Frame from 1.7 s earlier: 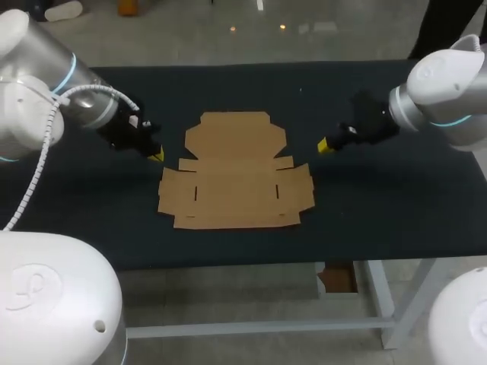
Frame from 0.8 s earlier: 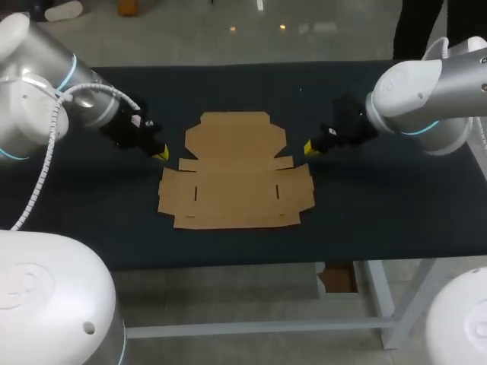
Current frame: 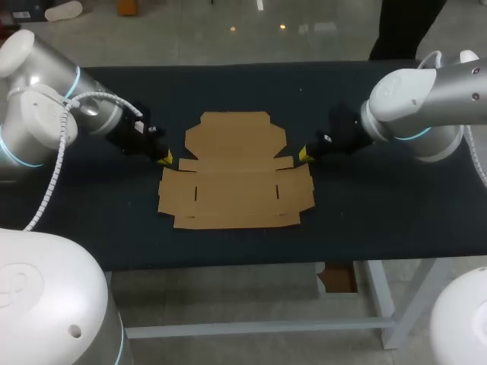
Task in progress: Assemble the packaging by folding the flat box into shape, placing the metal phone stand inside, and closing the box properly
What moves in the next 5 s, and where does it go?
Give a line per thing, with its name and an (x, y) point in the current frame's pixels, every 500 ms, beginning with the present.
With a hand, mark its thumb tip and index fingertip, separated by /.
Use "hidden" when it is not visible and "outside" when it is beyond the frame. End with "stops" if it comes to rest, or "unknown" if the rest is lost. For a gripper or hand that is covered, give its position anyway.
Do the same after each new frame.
robot's left gripper: (167, 159) (168, 160) (170, 161) (171, 162) (172, 163) (173, 163) (174, 162) (175, 161) (179, 161) (184, 163) (187, 163)
robot's right gripper: (306, 157) (302, 161) (301, 162) (300, 162) (296, 162) (294, 160) (294, 159) (292, 157) (291, 156) (288, 155) (286, 154)

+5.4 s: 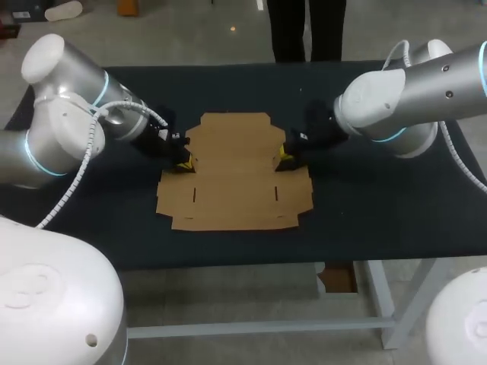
robot's left gripper: (188, 162) (192, 163) (195, 162) (198, 162) (199, 163) (201, 164) (204, 164) (205, 165) (203, 161) (192, 158) (182, 155)
robot's right gripper: (285, 155) (282, 157) (278, 156) (276, 157) (273, 159) (272, 160) (270, 162) (270, 163) (273, 158) (286, 157) (300, 154)

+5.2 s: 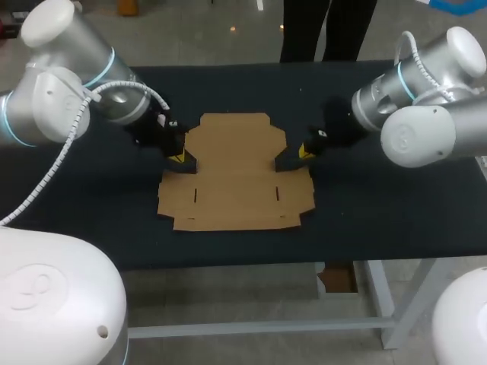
blue and white hockey stick: (426, 1) (397, 17) (399, 18) (401, 18) (346, 5) (314, 28) (282, 50) (250, 72) (251, 71) (232, 58) (211, 67)
human hand: outside (367, 1)/(361, 4) (372, 2)/(365, 7) (374, 3)/(366, 9) (380, 4)/(370, 8) outside outside outside outside outside outside
robot's left gripper: (179, 156) (172, 161) (164, 171) (152, 180) (146, 195) (147, 211) (146, 217) (148, 221) (152, 222) (155, 224) (155, 224)
robot's right gripper: (307, 154) (320, 156) (328, 167) (328, 167) (329, 187) (331, 202) (326, 210) (321, 216) (320, 217) (317, 219) (311, 220)

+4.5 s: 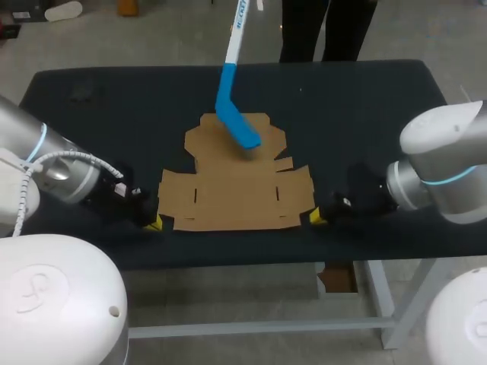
blue and white hockey stick: (232, 58) (211, 67) (199, 60) (233, 35) (313, 18) (392, 2) hidden hidden hidden hidden hidden
robot's left gripper: (155, 224) (155, 224) (158, 224) (161, 226) (166, 228) (170, 226) (171, 225) (173, 223) (176, 222) (182, 221) (188, 220)
robot's right gripper: (317, 219) (311, 220) (307, 221) (306, 221) (305, 221) (304, 218) (302, 216) (301, 214) (299, 212) (298, 212) (296, 209)

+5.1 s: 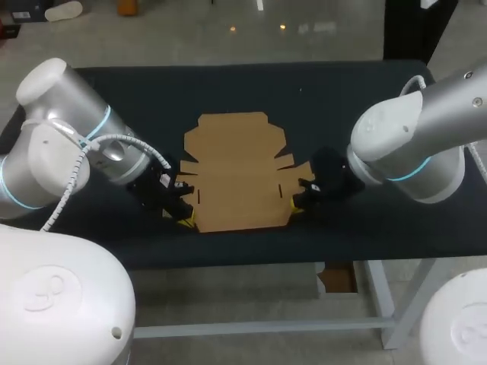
robot's left gripper: (189, 220) (193, 220) (198, 219) (204, 220) (206, 221) (208, 221) (210, 222) (210, 222) (211, 221) (202, 211) (190, 199)
robot's right gripper: (295, 209) (291, 210) (290, 210) (289, 213) (288, 215) (287, 217) (284, 217) (282, 218) (281, 217) (289, 209) (304, 197)

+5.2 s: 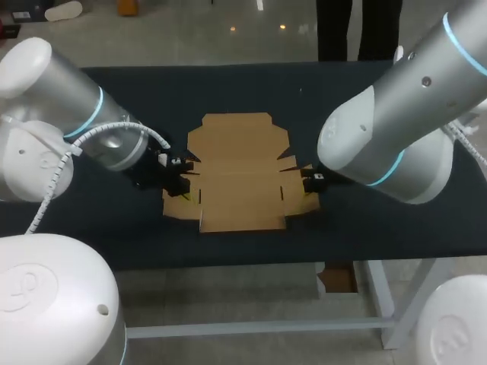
robot's left gripper: (185, 193) (174, 175) (166, 161) (160, 156) (159, 150) (160, 148) (161, 150) (164, 153) (168, 156) (170, 159) (173, 161)
robot's right gripper: (309, 190) (318, 174) (319, 160) (320, 158) (319, 155) (315, 154) (313, 157) (310, 158) (308, 160) (305, 162) (301, 161)

